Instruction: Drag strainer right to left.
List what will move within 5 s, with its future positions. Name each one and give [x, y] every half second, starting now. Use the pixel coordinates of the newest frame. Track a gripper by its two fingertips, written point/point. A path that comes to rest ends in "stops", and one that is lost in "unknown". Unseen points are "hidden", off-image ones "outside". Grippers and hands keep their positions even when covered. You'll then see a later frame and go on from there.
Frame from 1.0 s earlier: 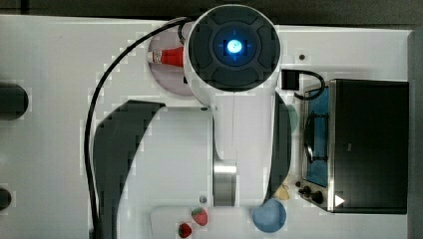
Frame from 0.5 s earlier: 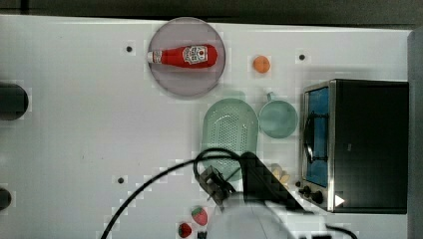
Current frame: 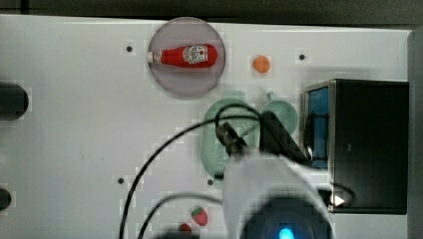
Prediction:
green oval strainer: [229, 139] [229, 139] [229, 139] [226, 137] [220, 137] [202, 140] [175, 143] [146, 149] [124, 141] [96, 137] [87, 137]
gripper: [256, 174]/[231, 137] [231, 167]/[223, 138] [220, 157]/[215, 129] [209, 157]/[205, 131] [200, 159]/[199, 132] [187, 158]/[187, 131] [152, 162]/[152, 135] [127, 169]/[127, 142] [106, 158]/[108, 131] [90, 156]/[92, 129] [70, 156]/[71, 129]

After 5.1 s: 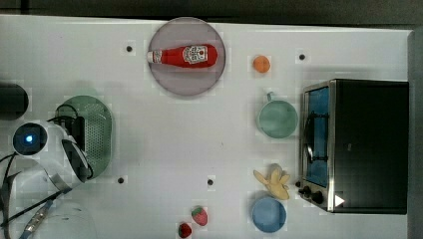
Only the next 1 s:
gripper: [71, 157]/[72, 130] [87, 167]/[84, 140] [128, 126]/[112, 89]

